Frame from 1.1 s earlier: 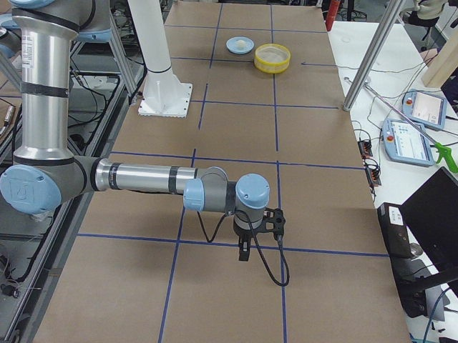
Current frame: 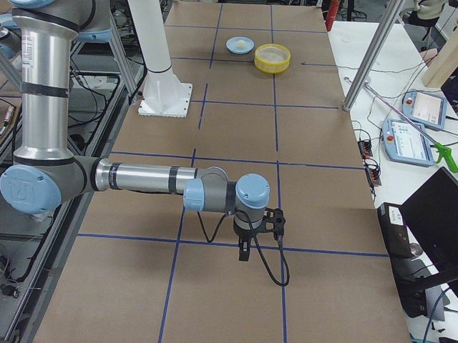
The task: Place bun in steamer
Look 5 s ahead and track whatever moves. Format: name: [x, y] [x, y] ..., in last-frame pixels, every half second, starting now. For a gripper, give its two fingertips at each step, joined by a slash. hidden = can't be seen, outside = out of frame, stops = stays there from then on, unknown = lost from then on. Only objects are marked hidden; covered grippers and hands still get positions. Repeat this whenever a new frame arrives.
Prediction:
white bun: [241, 44] [241, 44] [241, 44] [241, 44] [241, 44] [241, 44] [248, 44] [261, 44] [269, 46] [271, 51] [273, 56]
right gripper: outside outside [243, 42]/[243, 39] [243, 43]/[243, 39] [243, 44]/[243, 41] [242, 46]/[242, 42] [249, 46]/[249, 43] [261, 46]/[261, 42] [269, 48]/[268, 44] [271, 53]/[270, 49] [273, 59]/[272, 54]

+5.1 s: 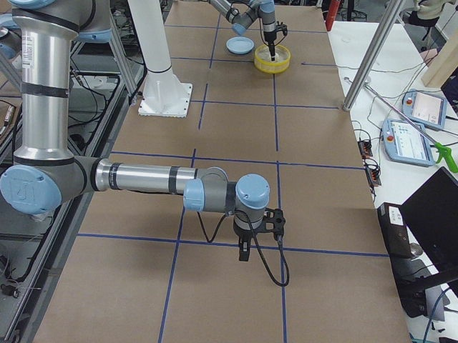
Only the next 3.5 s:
right gripper: [273, 60]/[273, 56] [272, 47]/[272, 43] [271, 28]/[270, 24] [270, 21]/[270, 16] outside outside outside outside

